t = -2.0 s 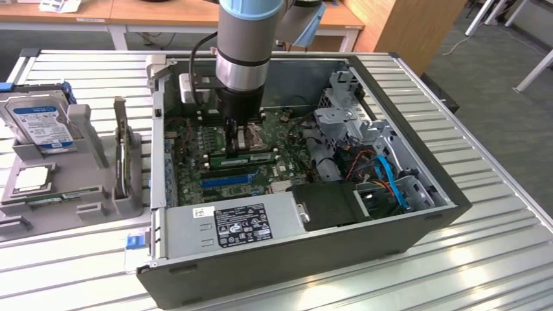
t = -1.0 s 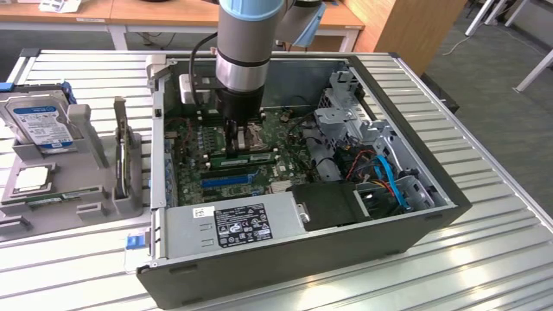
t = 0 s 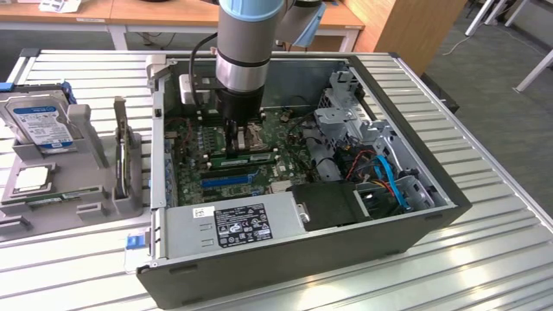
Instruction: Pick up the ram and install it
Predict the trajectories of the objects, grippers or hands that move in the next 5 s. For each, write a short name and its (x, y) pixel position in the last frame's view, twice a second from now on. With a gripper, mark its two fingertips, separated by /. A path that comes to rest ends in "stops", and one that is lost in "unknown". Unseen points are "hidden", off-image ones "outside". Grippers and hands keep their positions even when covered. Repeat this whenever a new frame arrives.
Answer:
gripper: (230, 158)/(230, 158) (230, 158)/(230, 158) (230, 156)/(230, 156) (230, 154)/(230, 154) (231, 150)/(231, 150) (231, 145)/(231, 145) (231, 141)/(231, 141) (231, 137)/(231, 137) (232, 132)/(232, 132) (232, 129)/(232, 129) (232, 126)/(232, 126)

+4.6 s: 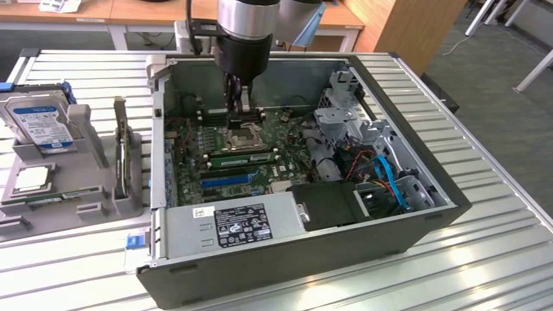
gripper: (232, 128)/(232, 128) (232, 125)/(232, 125) (232, 124)/(232, 124) (233, 124)/(233, 124) (236, 124)/(236, 124) (242, 124)/(242, 124) (247, 123)/(247, 123) (252, 123)/(252, 123) stops

